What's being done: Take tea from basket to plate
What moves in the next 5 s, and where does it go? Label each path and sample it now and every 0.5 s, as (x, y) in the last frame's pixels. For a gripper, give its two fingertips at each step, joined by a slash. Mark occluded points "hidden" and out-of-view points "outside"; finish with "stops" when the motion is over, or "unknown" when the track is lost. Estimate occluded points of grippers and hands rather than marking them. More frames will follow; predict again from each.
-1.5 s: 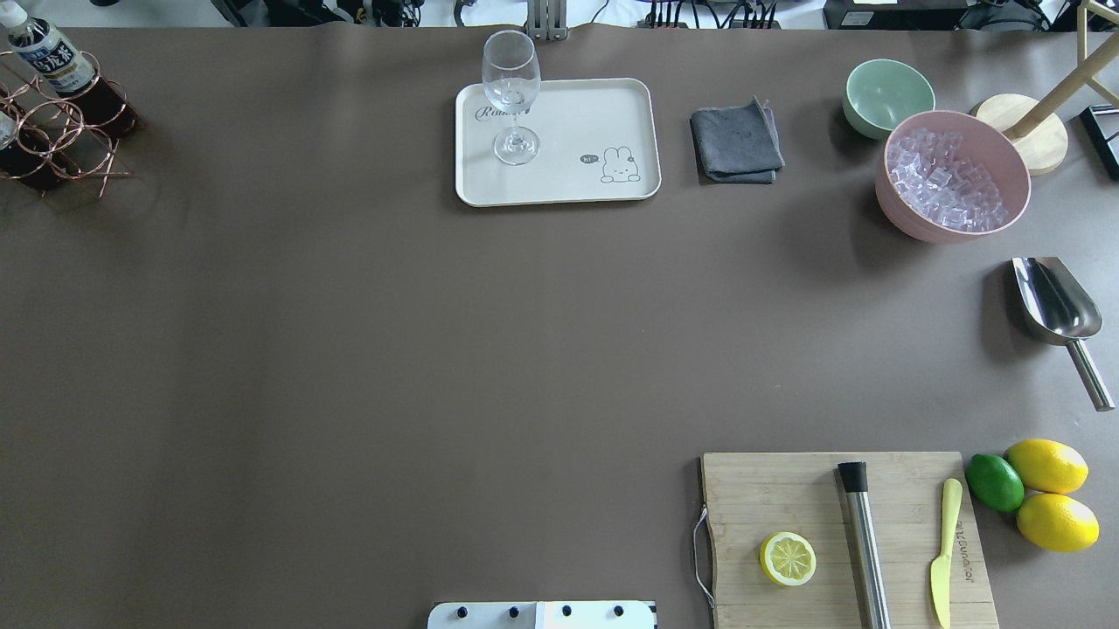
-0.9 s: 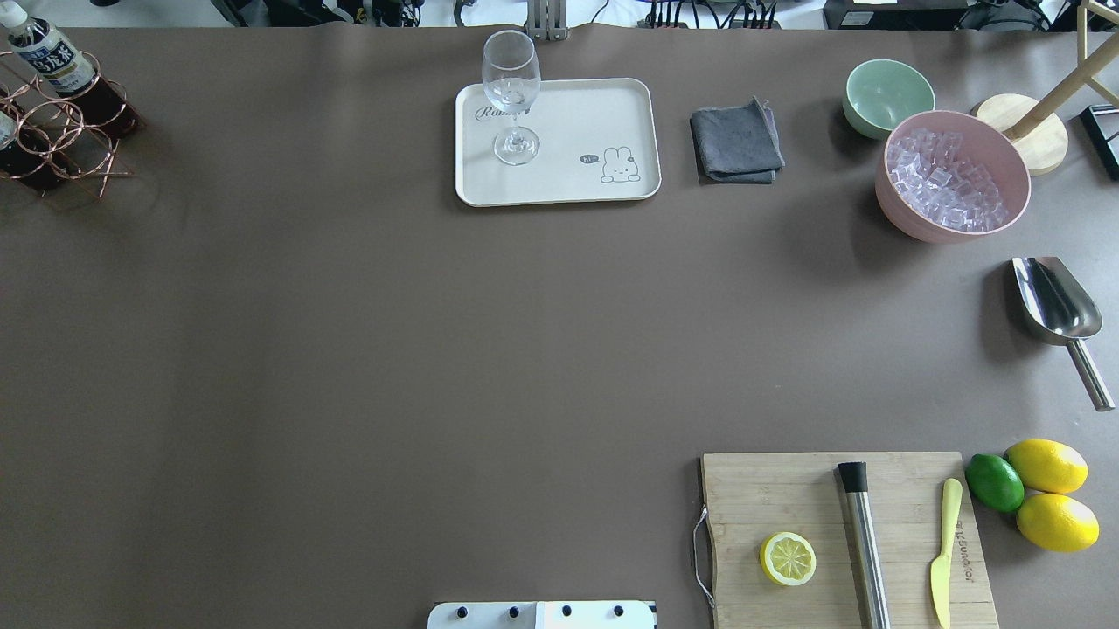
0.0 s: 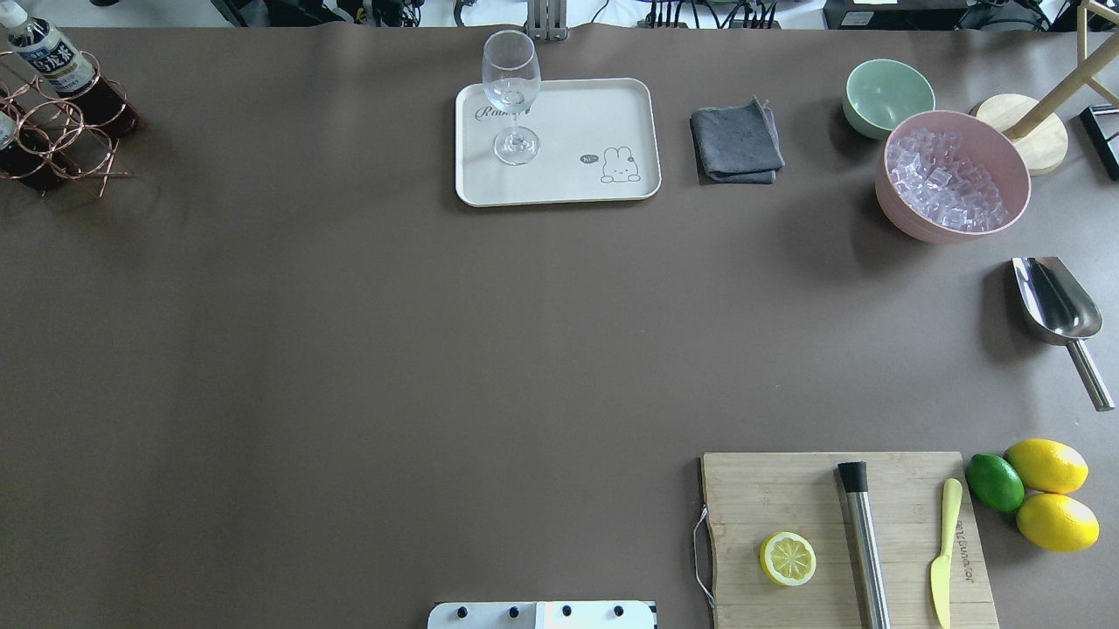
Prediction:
robot's right gripper: outside outside outside outside (1063, 234)/outside (977, 227)/(1023, 200) (870, 242)/(904, 204) (804, 252)/(830, 207) (778, 246)/(799, 195) (760, 234)/(777, 179) (749, 222)/(768, 164)

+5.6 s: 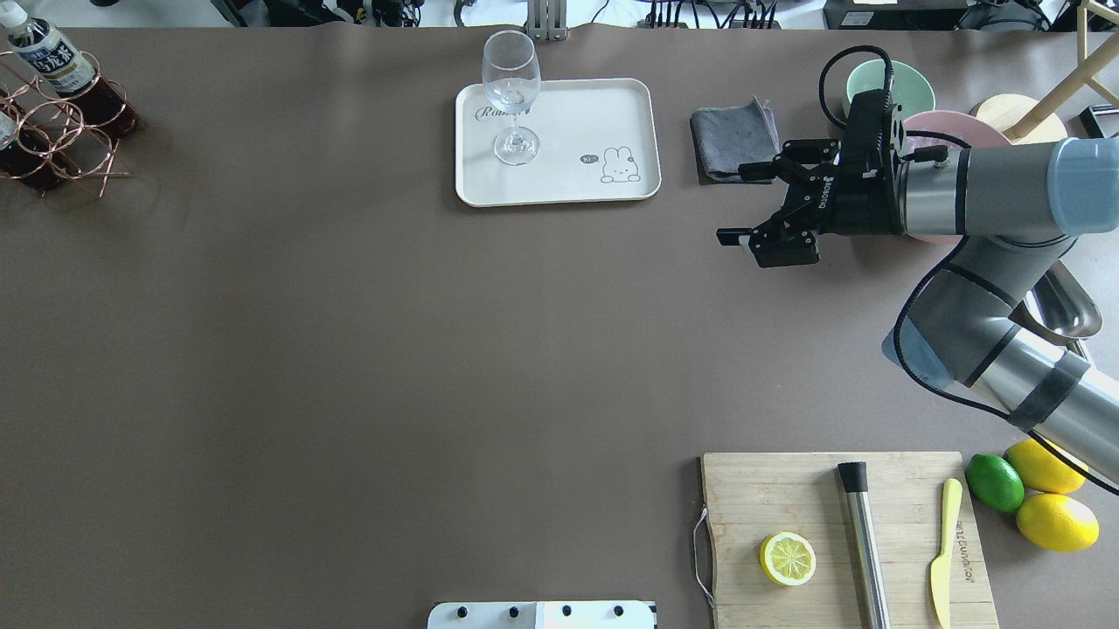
copper wire basket: (25, 115) (25, 115) (14, 118) (18, 129) (168, 222) (412, 275) (546, 294) (548, 303) stops
tea bottle with white cap: (72, 75) (72, 75) (58, 72) (66, 80) (262, 176) (496, 230) (617, 248) (619, 262) (621, 273) stops
tea bottle with white cap: (3, 136) (3, 136) (0, 145) (8, 158) (161, 236) (410, 298) (547, 316) (548, 327) stops
tea bottle with white cap: hidden hidden hidden hidden (119, 162) (348, 219) (476, 242) (479, 252) stops
robot's left gripper: outside outside outside outside (92, 75)/(95, 50) (408, 175)/(411, 151) (525, 216)/(527, 194) (542, 242)/(543, 221) stops
robot's right gripper: (716, 234)/(735, 176) (686, 241)/(700, 180) (683, 238)/(696, 170) (686, 239)/(698, 171) (686, 238)/(699, 170) (687, 234)/(700, 166) (688, 232)/(702, 165) (687, 232)/(702, 165) (669, 253)/(683, 186) (629, 283)/(644, 216) (616, 274)/(633, 205)

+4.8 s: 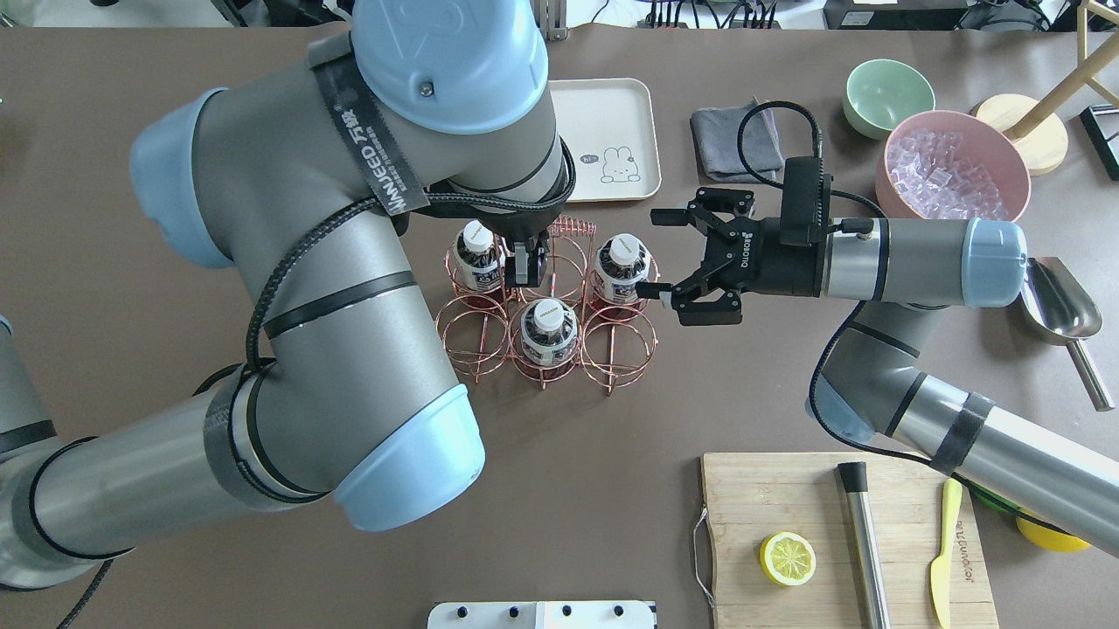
copper wire basket: (549, 309) (549, 309) (547, 309) (547, 309) (547, 309) (547, 309) (547, 307) (547, 304) (547, 307) (522, 284) (475, 275)
tea bottle with white cap: (621, 273) (621, 273) (619, 273) (619, 273) (619, 273) (620, 273) (624, 261) (627, 244) (665, 161) (645, 110) (610, 96)
tea bottle with white cap: (549, 335) (549, 335) (547, 335) (547, 335) (547, 335) (547, 335) (547, 334) (549, 332) (546, 339) (520, 320) (468, 313)
tea bottle with white cap: (481, 260) (481, 260) (479, 260) (479, 260) (479, 260) (479, 260) (477, 259) (476, 259) (477, 260) (452, 245) (407, 239)
robot's left gripper: (540, 237)/(541, 215) (539, 235)/(540, 214) (539, 230)/(540, 209) (537, 230)/(538, 209) (536, 231)/(537, 209) (535, 231)/(537, 209) (535, 231)/(536, 209) (535, 231)/(536, 209) (535, 230)/(536, 209) (510, 200)/(511, 177) (417, 183)/(419, 160)
robot's right gripper: (619, 277)/(634, 209) (614, 274)/(631, 203) (611, 275)/(629, 207) (606, 265)/(617, 221) (606, 260)/(614, 227) (609, 256)/(616, 231) (619, 232)/(626, 207) (625, 191)/(634, 166) (662, 110)/(671, 85) (677, 49)/(688, 25) (591, 26)/(606, 6)

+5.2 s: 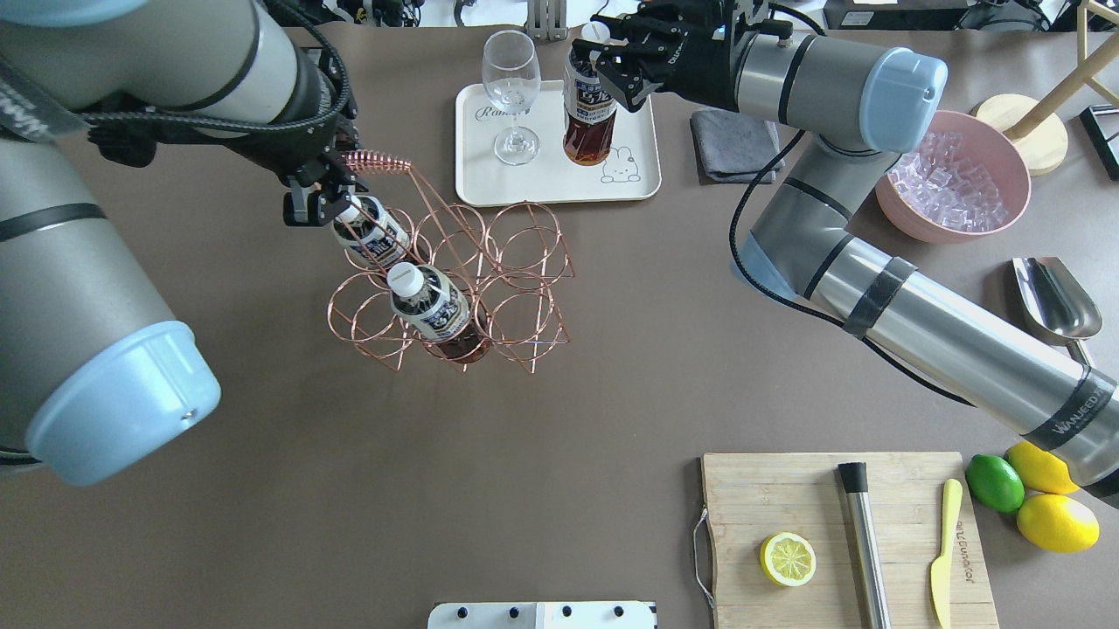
copper wire basket: (448, 276) (311, 243) (197, 174) (95, 86) (76, 88) (80, 96) stops
tea bottle with white cap: (437, 313) (297, 275) (177, 199) (66, 104) (41, 99) stops
tea bottle with white cap: (381, 239) (240, 204) hidden hidden hidden hidden hidden hidden hidden hidden hidden
robot's left gripper: (323, 164)/(325, 140) (49, 67)/(52, 45) outside outside outside outside outside outside outside outside outside
robot's right gripper: (579, 49)/(594, 30) (600, 57)/(616, 40) (615, 44)/(631, 28) (615, 39)/(633, 25) (600, 55)/(617, 42) (594, 65)/(611, 52) (586, 79)/(612, 59) (569, 92)/(618, 53) (597, 90)/(641, 49) (639, 125)/(672, 86) (755, 140)/(791, 126)

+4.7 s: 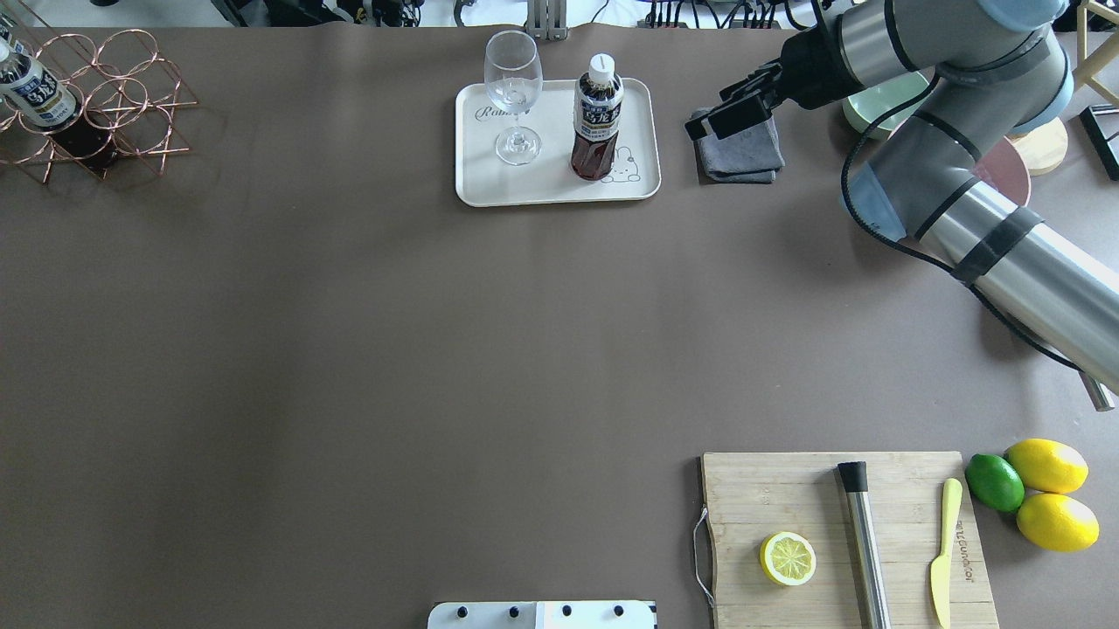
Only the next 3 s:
robot's right gripper: (675, 131)/(707, 100) (800, 175)/(845, 167) (962, 298)/(1019, 281) (1115, 339)/outside outside outside outside

